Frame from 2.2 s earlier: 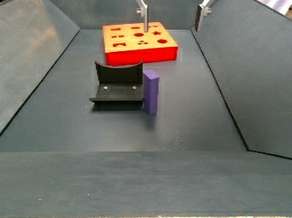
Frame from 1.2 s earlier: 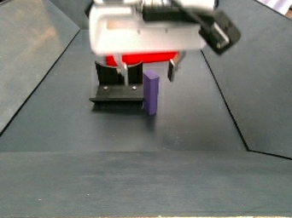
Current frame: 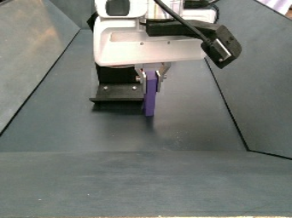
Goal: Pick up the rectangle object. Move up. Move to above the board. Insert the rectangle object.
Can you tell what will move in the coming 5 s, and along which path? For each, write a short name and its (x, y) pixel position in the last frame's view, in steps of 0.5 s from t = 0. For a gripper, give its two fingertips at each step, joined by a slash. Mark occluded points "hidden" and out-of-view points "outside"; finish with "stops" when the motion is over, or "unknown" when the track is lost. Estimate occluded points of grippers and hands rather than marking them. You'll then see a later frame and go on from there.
purple rectangular block: (150, 93) (146, 80) (143, 68) (126, 42) (106, 13) (116, 0) (133, 0) hidden hidden hidden hidden
gripper: (142, 91)/(158, 90) (142, 87)/(159, 85) (137, 67)/(156, 66) (109, 32)/(132, 32) outside outside outside outside outside outside outside

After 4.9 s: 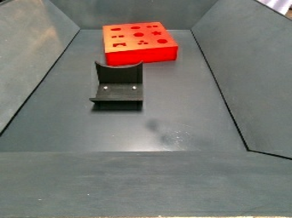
purple rectangular block: hidden hidden hidden (129, 0) (122, 3) (116, 7) (114, 10) (115, 12) (117, 14) (119, 19) (117, 21)
gripper: outside outside outside outside outside (111, 3)/(112, 6) (110, 8)/(111, 11) (112, 8)/(113, 11) (115, 9)/(116, 12) (118, 10)/(119, 13) (117, 13)/(118, 16)

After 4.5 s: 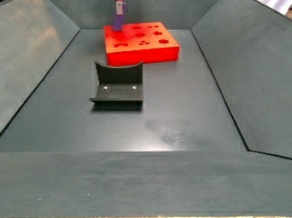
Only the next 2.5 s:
purple rectangular block: (119, 19) (117, 21) (115, 23) (113, 25) (112, 28) (114, 30)
red board with shaped holes: (141, 43) (139, 43) (137, 43) (135, 43) (130, 44) (130, 43)
gripper: (118, 10)/(119, 13) (117, 13)/(118, 16) (116, 13)/(117, 16) (110, 15)/(110, 19) (109, 18)/(108, 22) (112, 21)/(111, 24)

